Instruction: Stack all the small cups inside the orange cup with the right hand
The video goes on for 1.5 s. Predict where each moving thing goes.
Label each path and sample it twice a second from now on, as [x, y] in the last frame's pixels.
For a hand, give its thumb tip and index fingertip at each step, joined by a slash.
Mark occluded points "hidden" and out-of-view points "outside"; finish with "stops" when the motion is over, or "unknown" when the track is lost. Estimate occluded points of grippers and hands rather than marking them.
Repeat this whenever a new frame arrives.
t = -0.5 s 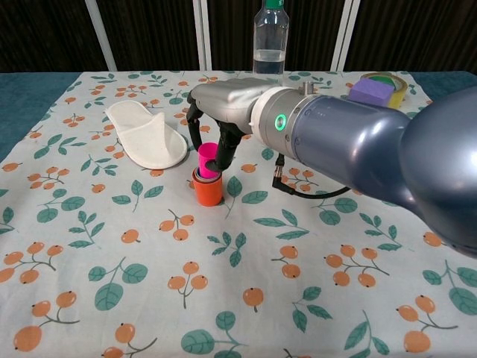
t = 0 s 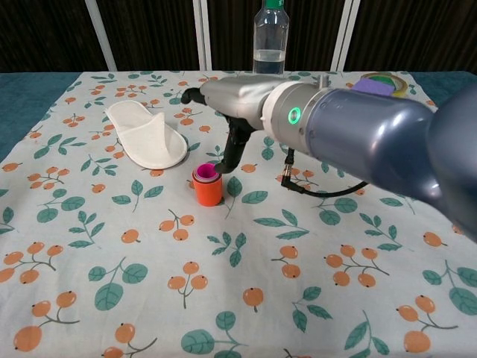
five-fingered robot hand: [217, 169]/[184, 101] [334, 95]/[306, 10] outside outside

